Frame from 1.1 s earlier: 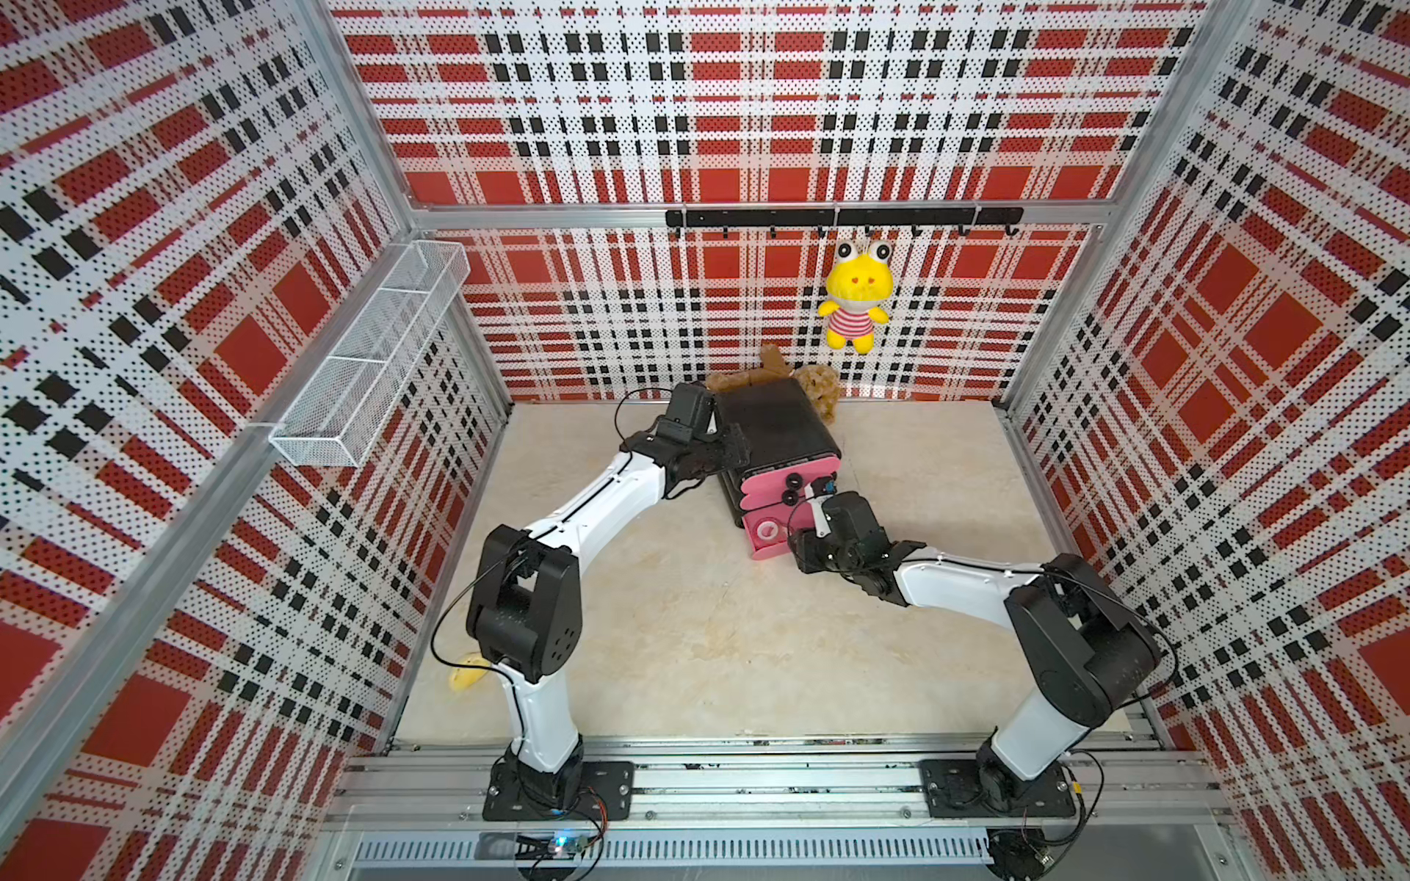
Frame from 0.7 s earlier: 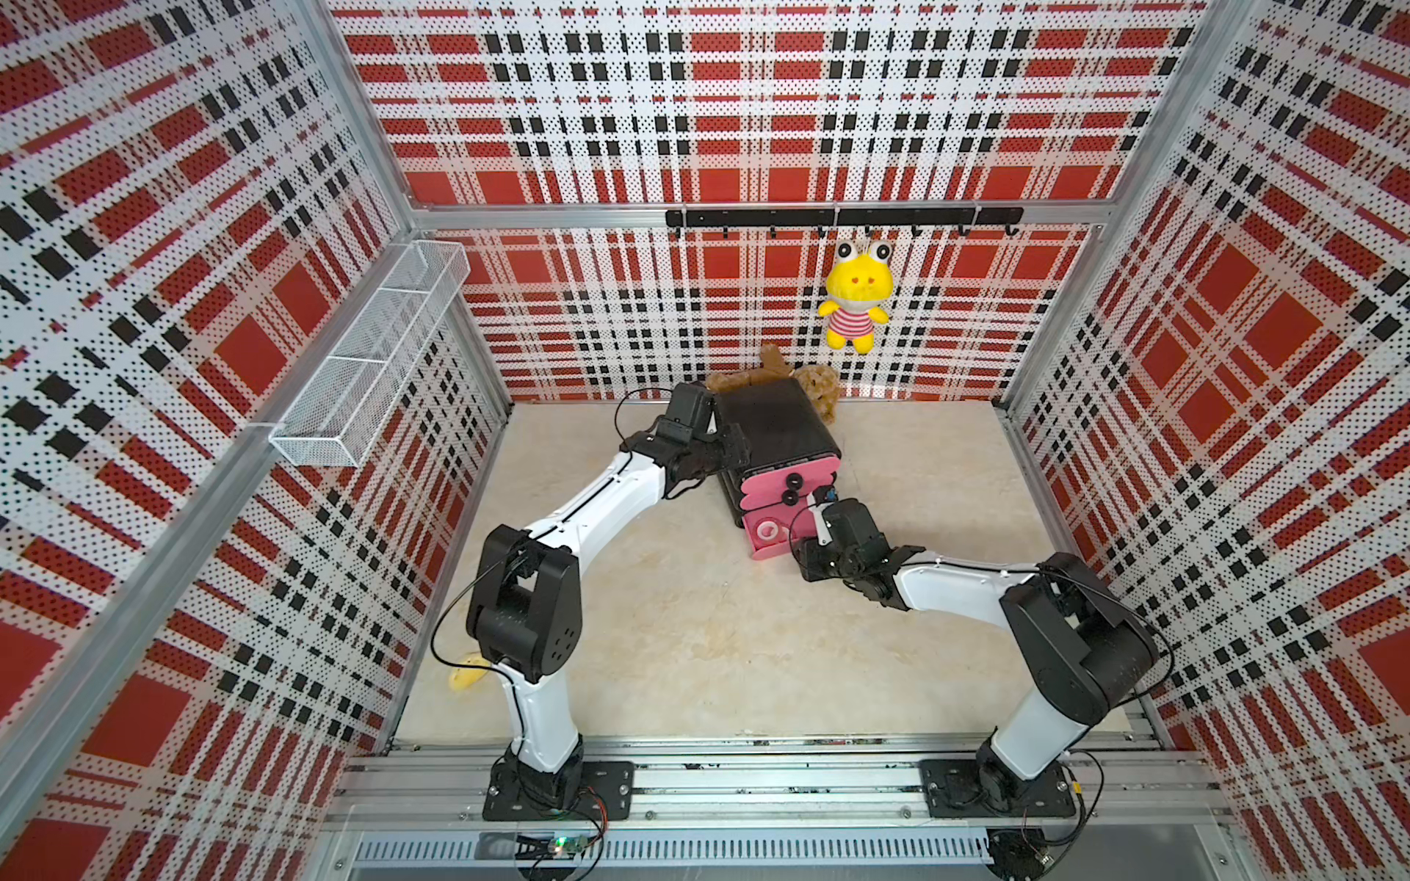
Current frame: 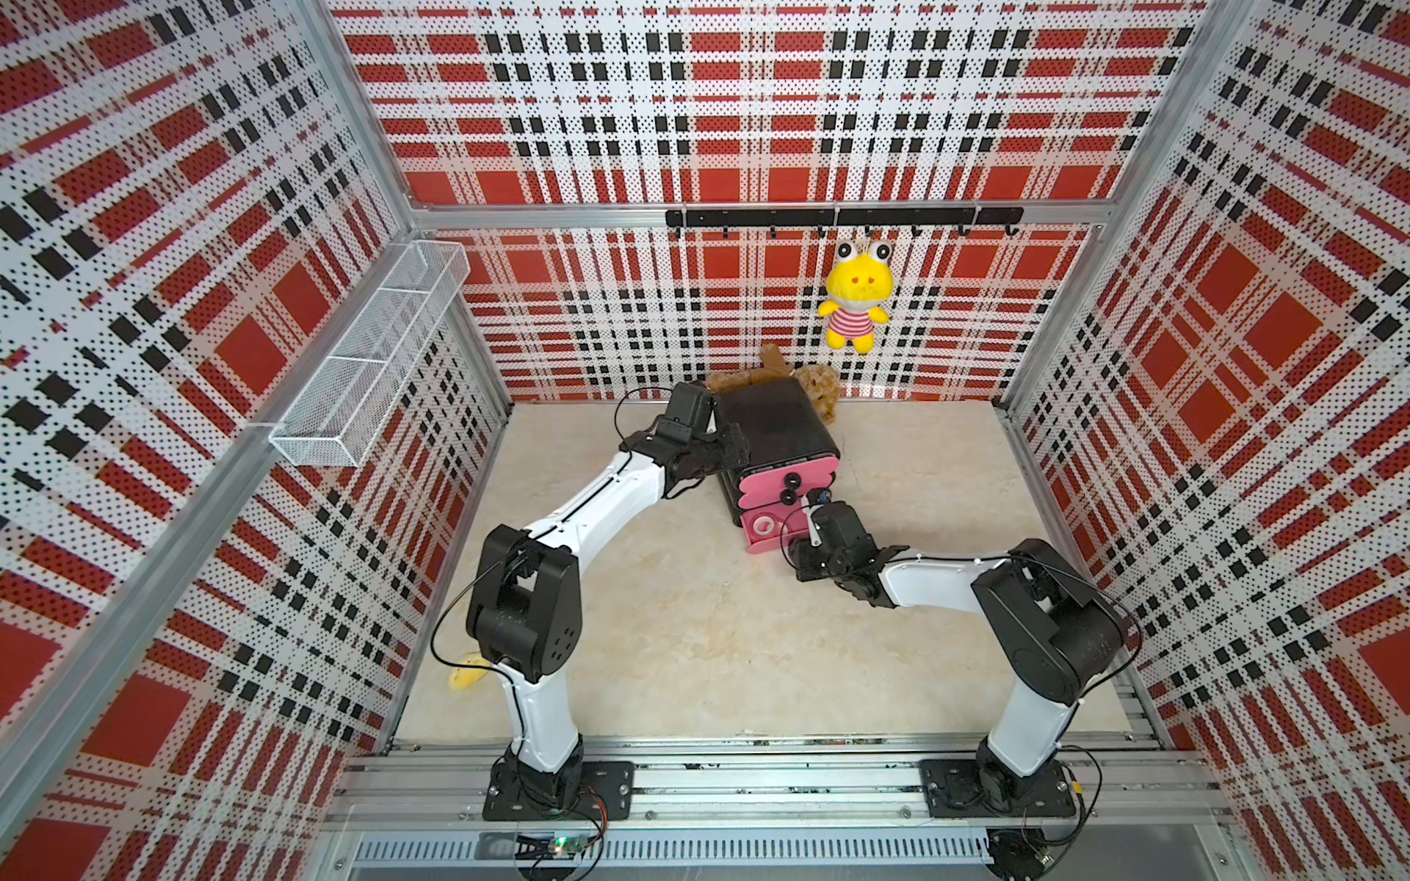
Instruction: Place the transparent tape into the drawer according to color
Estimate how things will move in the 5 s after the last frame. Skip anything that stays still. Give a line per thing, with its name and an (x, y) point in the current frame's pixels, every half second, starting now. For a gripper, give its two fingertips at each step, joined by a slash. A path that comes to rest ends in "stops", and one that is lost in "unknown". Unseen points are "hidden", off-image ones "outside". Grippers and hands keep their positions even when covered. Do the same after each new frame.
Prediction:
robot's right gripper: (789, 552)/(804, 550) (787, 547)/(802, 545) (780, 533)/(795, 531) (779, 529)/(795, 527) (773, 515)/(788, 513) (781, 533)/(805, 529) (771, 526)/(790, 523) (775, 525)/(794, 524) (775, 521)/(794, 519) (775, 516)/(794, 514) (773, 507)/(793, 506)

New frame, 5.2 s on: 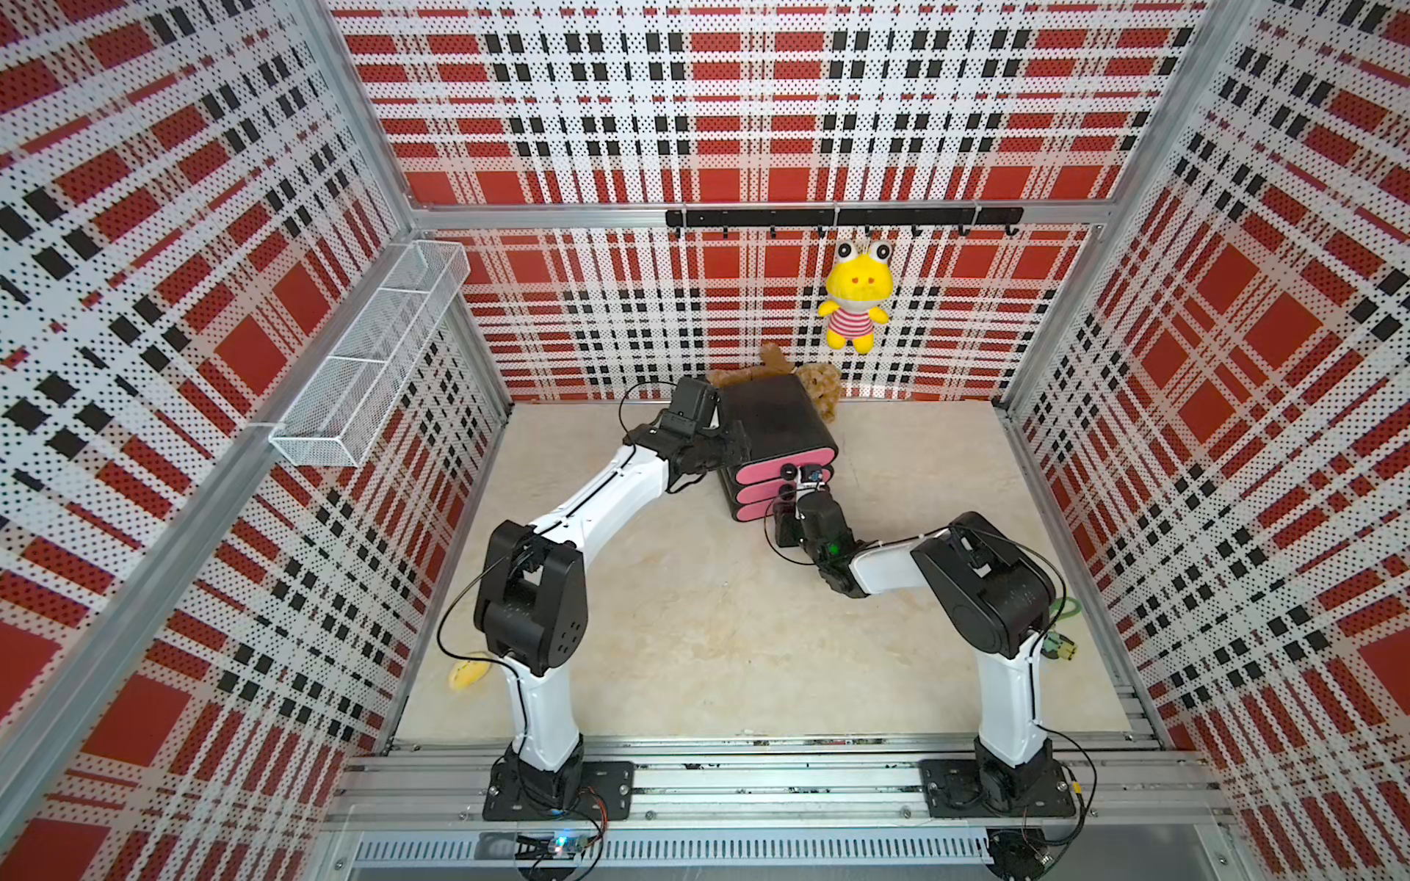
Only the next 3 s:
robot's left gripper: (724, 453)/(753, 445) (719, 457)/(762, 446) (674, 408)/(731, 395) (603, 489)/(659, 476) (557, 518)/(614, 507) (541, 526)/(598, 513) (538, 521)/(595, 508)
robot's right gripper: (773, 508)/(793, 507) (777, 518)/(821, 514) (832, 488)/(886, 485) (929, 499)/(989, 505) (931, 514)/(989, 519) stops

